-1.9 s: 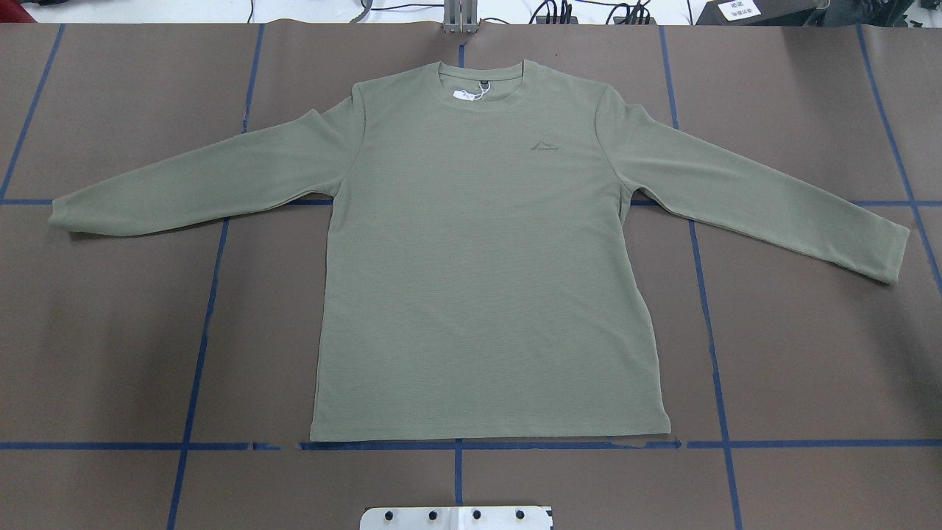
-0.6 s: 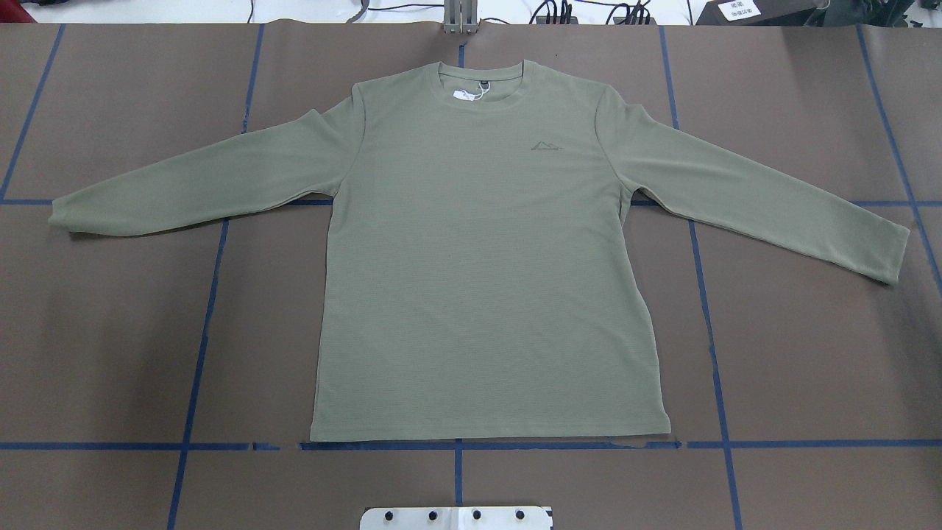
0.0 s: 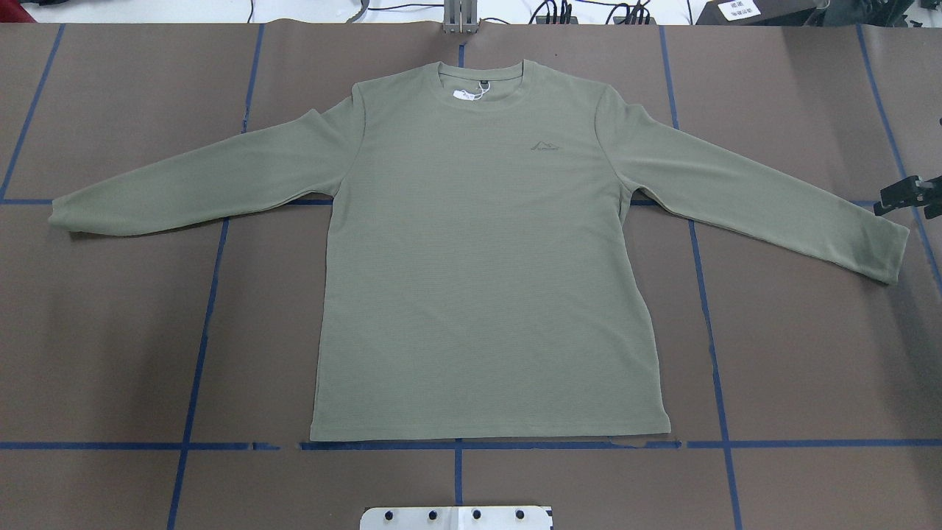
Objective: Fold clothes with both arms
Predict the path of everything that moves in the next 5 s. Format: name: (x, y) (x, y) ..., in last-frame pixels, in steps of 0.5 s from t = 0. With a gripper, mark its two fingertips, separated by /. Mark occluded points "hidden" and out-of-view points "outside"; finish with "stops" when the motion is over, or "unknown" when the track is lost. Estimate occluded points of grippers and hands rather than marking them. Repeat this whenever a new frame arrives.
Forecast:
olive green long-sleeve shirt: (483, 246) (483, 246) (483, 246) (483, 246) (483, 246) (475, 246) (468, 247) (455, 250) (447, 252) stops
robot's right gripper: (873, 213)/(919, 217) (871, 219)/(914, 226) (878, 227)/(914, 233) (886, 233)/(915, 239) (895, 236)/(900, 237) (877, 214)/(878, 214) (769, 175)/(770, 175) (547, 132)/(549, 133) (376, 138)/(378, 140) (328, 147)/(330, 148) (319, 143)/(324, 146)

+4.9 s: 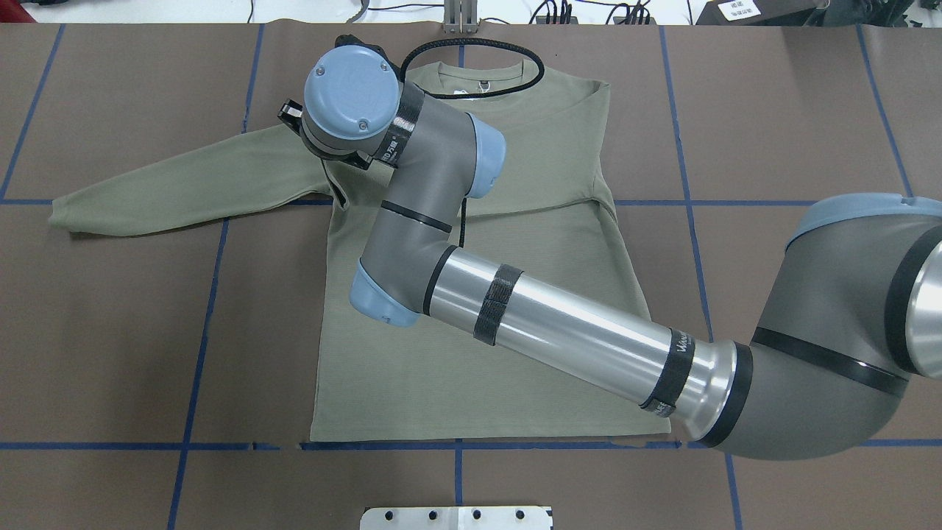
robot's left gripper: outside outside outside outside/(8, 225) (11, 213)/(52, 214) (36, 204)/(73, 204) (46, 213)/(78, 213) (61, 216)/(70, 216) (71, 211)/(71, 211) (130, 172)/(130, 172) (270, 129)/(270, 129)
robot's right gripper: (320, 145)/(323, 147) (299, 135)/(327, 153) (313, 91)/(365, 133) (423, 86)/(469, 129) (474, 105)/(518, 147) (489, 111)/(532, 152) (490, 112)/(533, 153) (489, 111)/(532, 152) (489, 110)/(532, 152) (539, 95)/(580, 138) (653, 76)/(695, 117)

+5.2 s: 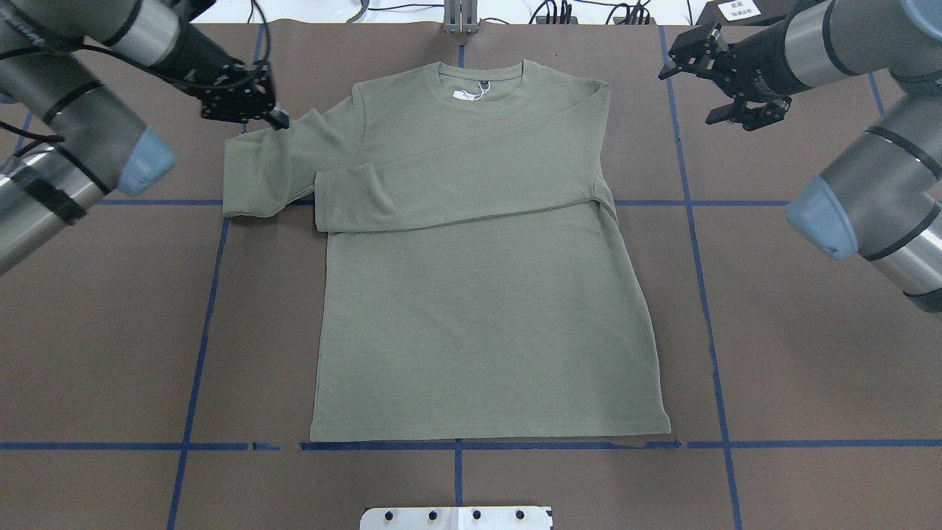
robot's left gripper: (337, 111)/(337, 111) (520, 98)/(521, 98) (582, 143)/(582, 142) (601, 130)/(603, 129) (598, 137)/(624, 115) (518, 181)/(554, 159) (403, 226)/(439, 213) (378, 242)/(413, 229) stops
robot's right gripper: (681, 79)/(724, 118) (766, 92)/(811, 126) (796, 95)/(841, 129) (805, 103)/(850, 137) (800, 108)/(846, 142) (694, 176)/(742, 203) (619, 300)/(670, 329) (620, 357)/(670, 388) (630, 392)/(678, 424) (640, 404)/(684, 433) (644, 410)/(681, 434)

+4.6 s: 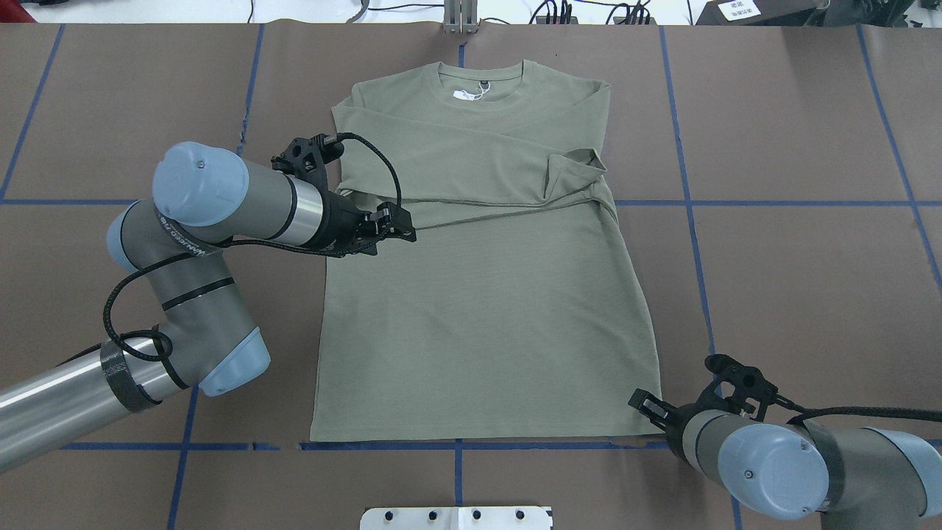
olive green long-sleeve shirt: (483, 261) (483, 261) (483, 261) (483, 261) (484, 261) (484, 261) (484, 261) (485, 262) (487, 272) (490, 281) (490, 282)
robot's left gripper: (378, 247)/(414, 235) (378, 248)/(414, 235) (378, 249)/(414, 237) (377, 277)/(412, 259) (316, 402)/(354, 385) (297, 447)/(336, 429) (300, 447)/(338, 430) (316, 439)/(346, 425) (332, 428)/(333, 427) (334, 464)/(336, 463) (341, 457)/(343, 456)
robot's right gripper: (641, 405)/(684, 433) (645, 411)/(680, 433) (657, 424)/(659, 425) (659, 424)/(660, 425) (667, 427)/(669, 428) (670, 427)/(672, 429) (670, 427)/(672, 429) (670, 427)/(672, 429) (670, 428)/(671, 429) (671, 462)/(673, 463) (686, 441)/(688, 443)

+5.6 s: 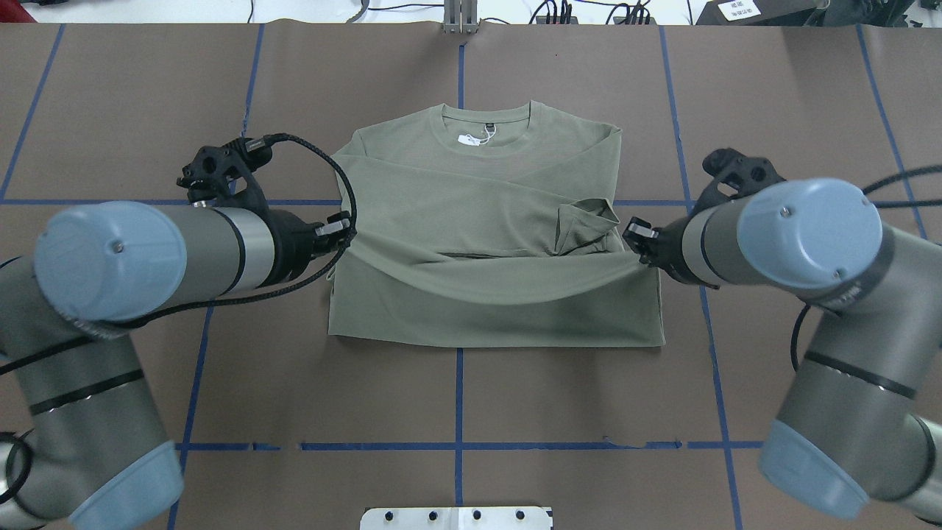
olive green long-sleeve shirt: (489, 233) (485, 212) (483, 203) stops
robot's left gripper: (343, 239)/(345, 238) (332, 148)/(333, 147) (323, 131)/(324, 131) (321, 133)/(322, 132) (328, 128)/(329, 127) (317, 126)/(333, 121) (312, 121)/(330, 115) stops
robot's right gripper: (644, 257)/(646, 258) (619, 154)/(621, 155) (615, 116)/(617, 117) (621, 115)/(623, 116) (623, 109)/(625, 110) (616, 102)/(626, 107) (601, 121)/(634, 143) (622, 203)/(656, 232) (621, 235)/(656, 262) (628, 246)/(659, 271) (641, 260)/(642, 261)

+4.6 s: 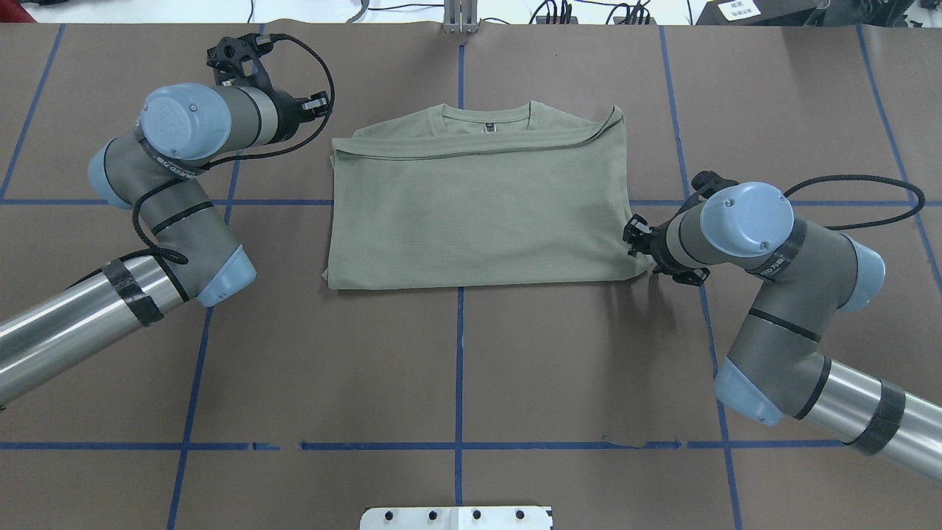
olive green long-sleeve shirt: (483, 200) (484, 200) (514, 243) (555, 321) (565, 352) (568, 370) (568, 370) (568, 370) (568, 370) (568, 370) (542, 347)
robot's left gripper: (308, 115)/(327, 109) (309, 113)/(329, 107) (319, 138)/(340, 129) (341, 174)/(361, 162) (356, 199)/(379, 184) (362, 248)/(389, 229) (362, 295)/(391, 278) (370, 324)/(400, 308) (372, 329)/(401, 315) (380, 322)/(396, 314) (380, 295)/(382, 294)
robot's right gripper: (630, 248)/(657, 270) (642, 262)/(643, 263) (667, 336)/(669, 336) (677, 473)/(678, 474) outside (636, 504)/outside (650, 346)/(701, 392) (638, 317)/(687, 363) stops

